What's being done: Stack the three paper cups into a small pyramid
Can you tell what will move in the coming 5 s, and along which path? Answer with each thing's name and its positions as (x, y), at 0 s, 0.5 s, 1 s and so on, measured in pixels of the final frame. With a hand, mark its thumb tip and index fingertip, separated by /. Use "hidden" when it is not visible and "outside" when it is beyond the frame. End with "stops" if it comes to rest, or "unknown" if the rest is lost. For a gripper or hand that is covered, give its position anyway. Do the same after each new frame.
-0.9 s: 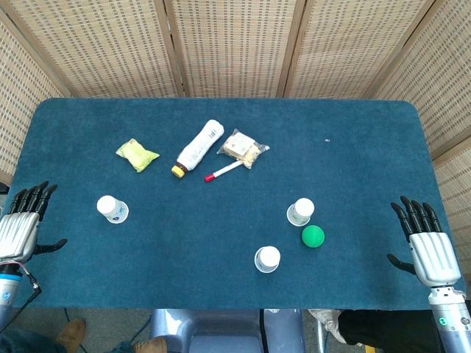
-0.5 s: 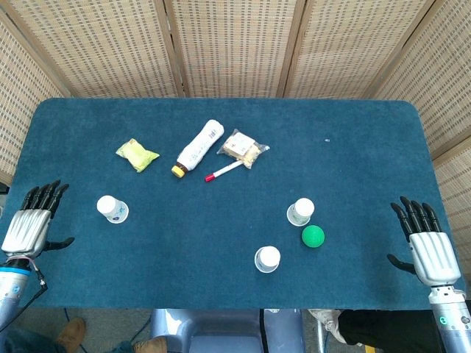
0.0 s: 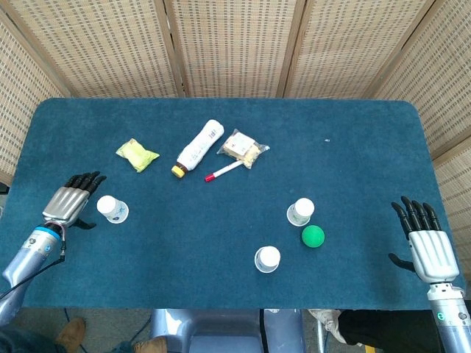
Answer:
white paper cup: (113, 210) (119, 212) (156, 224) (228, 265) (238, 263) stops
left robot hand: (96, 225)/(106, 177) (115, 223)/(122, 200) (151, 234)/(160, 213) (220, 272)/(237, 255) (228, 271)/(252, 249) (199, 235)/(233, 195) (109, 215)/(114, 162) (75, 229)/(71, 174) (80, 231)/(79, 176) stops
right robot hand: (389, 254)/(392, 203) (389, 254)/(393, 202) (392, 253)/(396, 202) (399, 252)/(406, 200) (402, 252)/(411, 199) (401, 254)/(410, 201) (382, 240)/(383, 188) (322, 226)/(302, 177) (311, 227)/(291, 189) (313, 222)/(299, 198) (308, 221)/(297, 199)

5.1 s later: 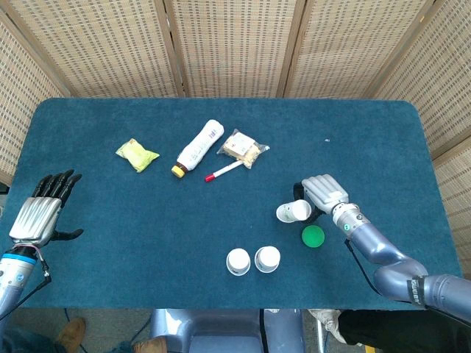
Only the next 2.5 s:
white paper cup: (294, 211) (275, 241) (265, 252) (261, 258) stops
left robot hand: (82, 231)/(81, 175) (83, 235)/(82, 178) (82, 235)/(82, 179) (84, 235)/(82, 179) (82, 235)/(81, 178) (78, 239)/(74, 183)
right robot hand: (307, 221)/(297, 199) (291, 250)/(277, 228) (279, 262)/(263, 238) (274, 267)/(258, 244) (280, 261)/(250, 218) (320, 236)/(299, 183)

